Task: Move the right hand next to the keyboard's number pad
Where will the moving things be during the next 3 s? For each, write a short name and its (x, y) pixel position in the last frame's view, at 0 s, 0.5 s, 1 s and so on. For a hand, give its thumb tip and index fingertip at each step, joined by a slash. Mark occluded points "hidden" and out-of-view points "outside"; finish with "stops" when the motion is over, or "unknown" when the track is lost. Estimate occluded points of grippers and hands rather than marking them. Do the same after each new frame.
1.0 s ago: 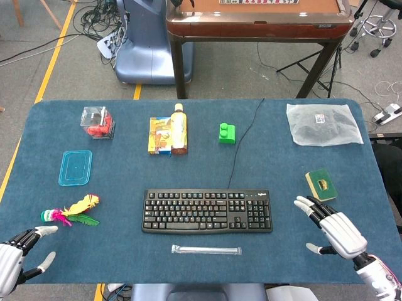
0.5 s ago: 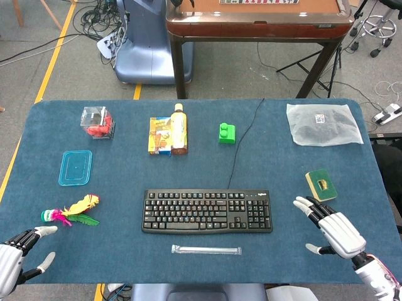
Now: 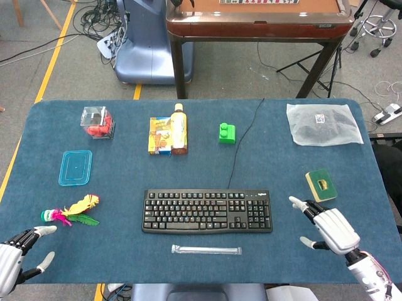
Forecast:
right robot hand: (301, 238)/(290, 198) (290, 215)/(274, 200) (270, 219)/(256, 208) (265, 221)/(251, 211) (262, 221)/(249, 212) (269, 219)/(254, 208) (279, 215)/(264, 203)

